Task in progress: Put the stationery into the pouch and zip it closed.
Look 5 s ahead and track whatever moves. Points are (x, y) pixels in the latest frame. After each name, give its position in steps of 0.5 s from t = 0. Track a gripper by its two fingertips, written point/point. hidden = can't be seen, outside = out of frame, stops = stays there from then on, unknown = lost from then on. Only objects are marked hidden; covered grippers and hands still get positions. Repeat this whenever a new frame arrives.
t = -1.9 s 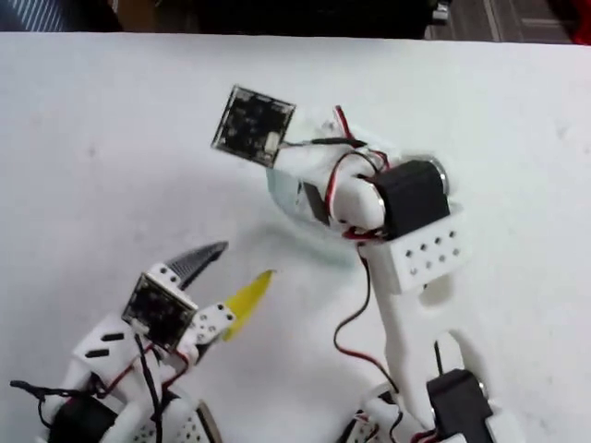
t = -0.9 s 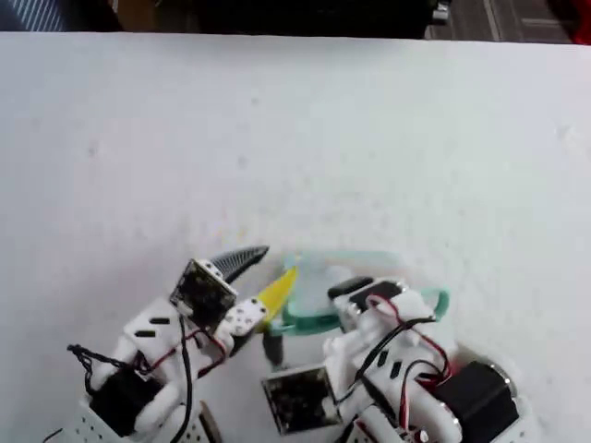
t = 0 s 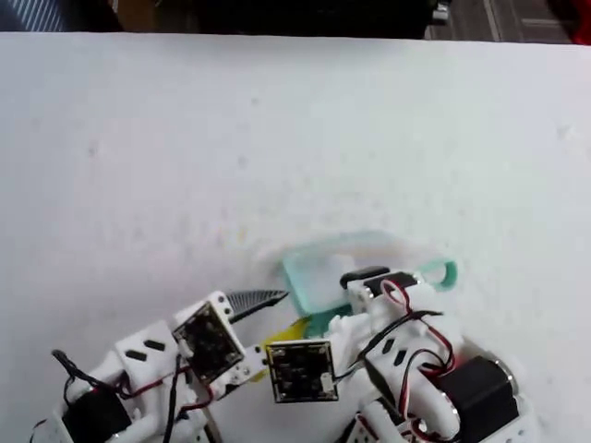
clear zip pouch with teal trim: (360, 275) (355, 272) (349, 269) (345, 265) (338, 277) (334, 294) (329, 303) (319, 303) (307, 269) (295, 234) (280, 221)
left gripper: (289, 293)/(313, 317) (276, 280)/(300, 304) (262, 268)/(286, 291) (249, 273)/(276, 301) (257, 263)/(284, 305) (267, 261)/(293, 317) (269, 262)/(291, 327) (278, 268)/(283, 351) (277, 252)/(286, 295) (275, 237)/(290, 240) (259, 216)/(273, 216)
right gripper: (341, 292)/(340, 281) (330, 284)/(328, 274) (319, 276)/(317, 266) (316, 271)/(314, 260) (308, 283)/(308, 271) (305, 302)/(306, 288) (301, 312)/(301, 299) (291, 318)/(288, 306) (300, 303)/(315, 263) (308, 288)/(343, 219) (283, 216)/(325, 171)

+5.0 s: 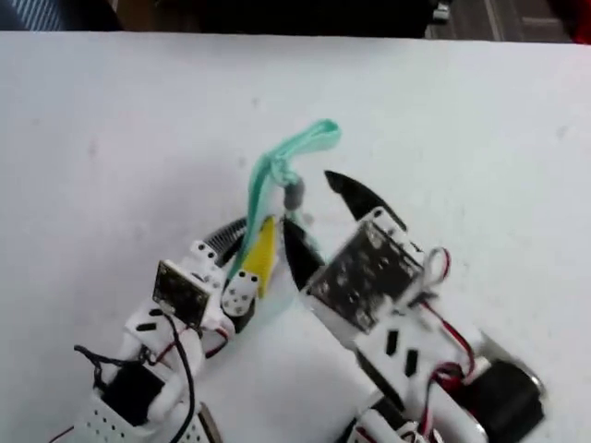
clear zip pouch with teal trim: (280, 221) (277, 220) (267, 221) (262, 235) (260, 245) (264, 240) (269, 235) (270, 232) (265, 232) (261, 232) (260, 232)
left gripper: (259, 216)/(273, 216) (256, 216)/(267, 220) (248, 216)/(259, 220) (231, 214)/(262, 225) (221, 213)/(267, 231) (236, 214)/(276, 237) (251, 215)/(285, 244) (257, 217)/(286, 244) (250, 220)/(276, 237) (243, 224)/(265, 230) (240, 224)/(262, 230)
right gripper: (283, 216)/(325, 171) (268, 193)/(306, 156) (265, 176)/(284, 155) (265, 192)/(281, 172) (266, 206)/(280, 186) (272, 209)/(286, 191) (278, 213)/(292, 196) (278, 216)/(294, 197) (270, 219)/(290, 194) (261, 222)/(286, 192) (256, 221)/(267, 207)

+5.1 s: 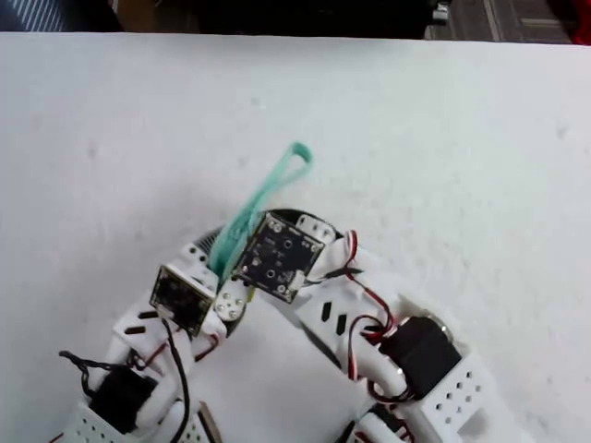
clear zip pouch with teal trim: (260, 232) (266, 231) (268, 235) (277, 223) (283, 212) (286, 207) (280, 206) stops
left gripper: (240, 224)/(261, 230) (246, 224)/(275, 247) (242, 244)/(265, 247) (246, 240)/(269, 243) (245, 235)/(265, 237) stops
right gripper: (255, 221)/(262, 210) (264, 209)/(276, 191) (268, 195)/(276, 181) (303, 178)/(310, 168) (342, 146)/(349, 140) (358, 129)/(366, 122) (327, 159)/(364, 136) (297, 169)/(345, 149) (285, 169)/(329, 151) (289, 173)/(331, 156) (297, 172)/(313, 164)

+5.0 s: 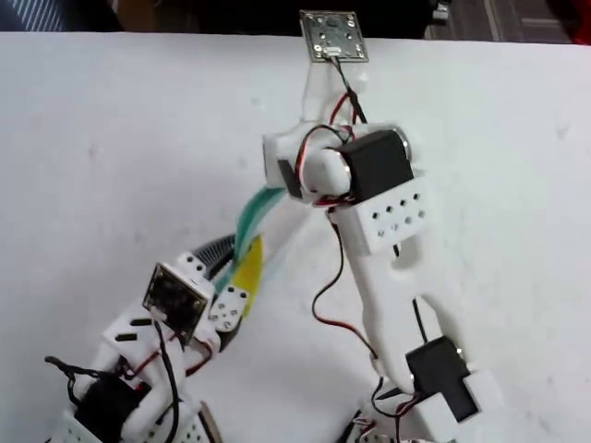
clear zip pouch with teal trim: (280, 204) (269, 194) (247, 158) (280, 156) (311, 190) (309, 216) (299, 229) (298, 230) stops
left gripper: (244, 233)/(261, 234) (244, 234)/(269, 246) (197, 233)/(242, 246) (163, 206)/(214, 205) (159, 196)/(208, 191) (161, 197)/(210, 192) (163, 197)/(212, 194) (154, 200)/(196, 197) (130, 205)/(156, 204) (106, 211)/(116, 212) (87, 240)/(91, 242)
right gripper: (297, 172)/(313, 164) (276, 166)/(287, 160) (256, 129)/(266, 122) (307, 113)/(318, 108) (369, 154)/(380, 152) (381, 190)/(392, 188) (372, 206)/(382, 204) (380, 203)/(392, 201) (400, 194)/(416, 191) (421, 185)/(439, 181) (429, 224)/(448, 219)

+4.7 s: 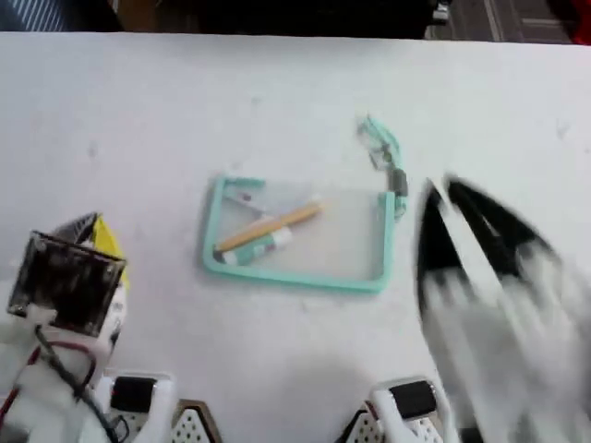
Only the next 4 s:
left gripper: (96, 213)/(100, 215) (81, 258)/(85, 260) (99, 266)/(104, 267) (153, 242)/(158, 244) (171, 257)/(177, 259) (169, 273)/(175, 274) stops
right gripper: (429, 181)/(449, 177) (429, 253)/(447, 248) (408, 269)/(422, 264) (380, 226)/(392, 223) (388, 234)/(399, 232) (389, 267)/(399, 266) (389, 274)/(399, 272) stops

